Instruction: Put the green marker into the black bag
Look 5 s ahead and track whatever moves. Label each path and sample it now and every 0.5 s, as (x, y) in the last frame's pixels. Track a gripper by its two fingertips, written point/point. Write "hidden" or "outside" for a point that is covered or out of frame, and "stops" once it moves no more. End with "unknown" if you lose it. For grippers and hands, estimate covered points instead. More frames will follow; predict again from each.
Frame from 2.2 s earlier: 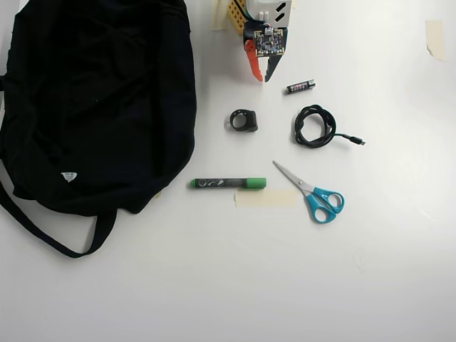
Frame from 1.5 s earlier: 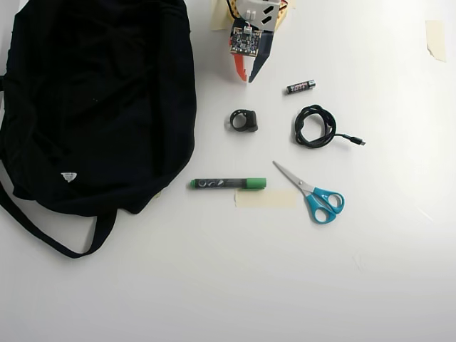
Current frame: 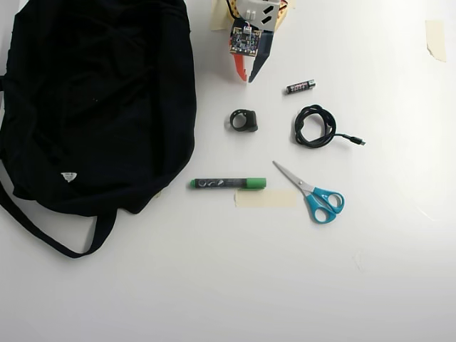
gripper: (249, 82)/(249, 82) (249, 82)/(249, 82) (249, 85)/(249, 85) (250, 89)/(250, 89) (258, 96)/(258, 96) (259, 131)/(259, 131) (259, 181)/(259, 181) (257, 228)/(257, 228) (256, 233)/(256, 233) (261, 233)/(261, 233) (257, 200)/(257, 200)

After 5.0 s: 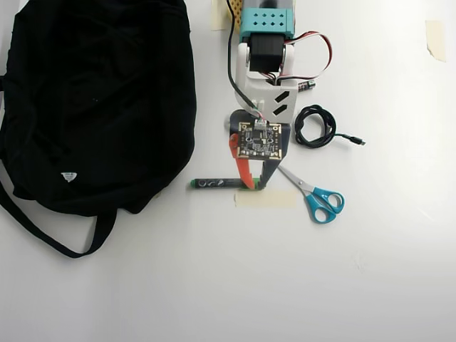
gripper: (257, 200)/(257, 200) (257, 161)/(257, 161) (257, 152)/(257, 152) (258, 153)/(255, 154) (257, 163)/(244, 168) (257, 166)/(233, 172) (257, 166)/(233, 172) (271, 166)/(250, 178) (271, 171)/(252, 184) (249, 169)/(236, 185) (244, 168)/(234, 186)

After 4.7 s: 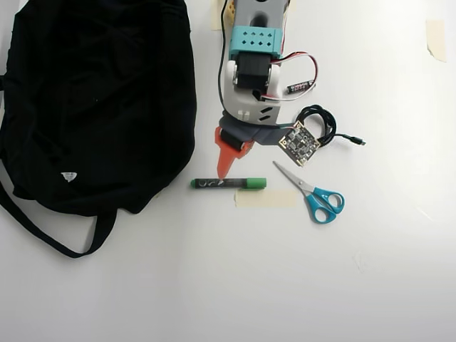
gripper: (245, 168)/(233, 185) (245, 167)/(234, 186) (244, 167)/(236, 187) (239, 163)/(232, 183) (238, 161)/(231, 181) (237, 161)/(230, 181) (235, 177)/(229, 197) (239, 175)/(232, 205) (244, 172)/(237, 201) (243, 175)/(236, 205) (240, 173)/(233, 202)

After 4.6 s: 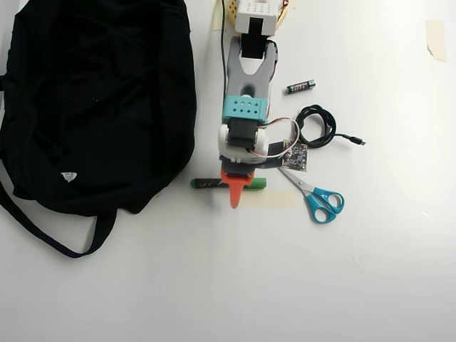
green marker: (228, 183) (228, 183) (228, 183) (228, 183) (228, 172) (229, 166) (228, 164) (230, 165) (237, 171) (248, 175) (258, 176)
gripper: (242, 175)/(235, 205) (239, 173)/(231, 202) (236, 172)/(228, 201) (236, 169)/(230, 190) (235, 169)/(231, 182) (234, 169)/(231, 178) (234, 169)/(233, 173) (234, 169)/(233, 173) (240, 178)/(238, 182) (258, 182)/(256, 186) (263, 184)/(259, 187)

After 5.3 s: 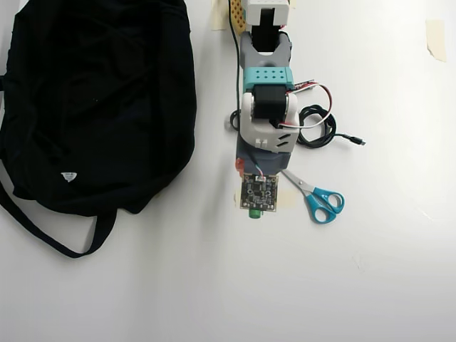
green marker: (259, 178) (259, 172) (259, 150) (233, 122) (184, 107) (112, 57) (105, 72) stops
gripper: (263, 189)/(259, 191) (263, 188)/(259, 190) (264, 170)/(260, 172) (237, 143)/(233, 145) (182, 123)/(177, 123) (105, 74)/(100, 71) (86, 77)/(77, 71) (196, 148)/(196, 148) (258, 100)/(258, 100) (267, 77)/(267, 77) (269, 82)/(269, 82)

